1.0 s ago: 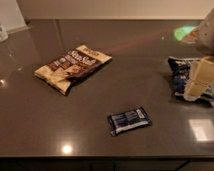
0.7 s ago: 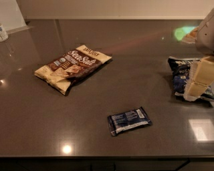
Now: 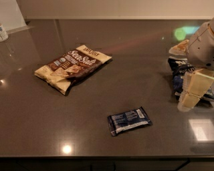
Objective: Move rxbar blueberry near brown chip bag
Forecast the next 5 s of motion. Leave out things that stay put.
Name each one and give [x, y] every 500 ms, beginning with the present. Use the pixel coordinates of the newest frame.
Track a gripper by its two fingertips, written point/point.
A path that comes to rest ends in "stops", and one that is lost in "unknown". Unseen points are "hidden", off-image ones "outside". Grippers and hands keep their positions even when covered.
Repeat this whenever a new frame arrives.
dark blue rxbar blueberry: [130, 121] [130, 121] [130, 121] [130, 121] [130, 121] [129, 121] [129, 119] [127, 116] [124, 107] [115, 86] [110, 77]
robot gripper: [170, 51]/[182, 110] [156, 65]/[172, 122] [143, 78]/[162, 134] [137, 84]/[155, 136] [131, 89]/[148, 138] [127, 96]/[141, 137] [126, 103]/[135, 129] [125, 106]/[130, 121] [123, 98]/[127, 112] [114, 78]/[117, 91] [109, 69]/[110, 81]

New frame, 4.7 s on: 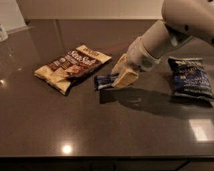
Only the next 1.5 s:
dark blue rxbar blueberry: [113, 81] [108, 75] [107, 71] [107, 69]
robot gripper: [112, 73]/[113, 86] [108, 67]/[108, 79] [106, 64]/[106, 75] [106, 62]/[106, 73]

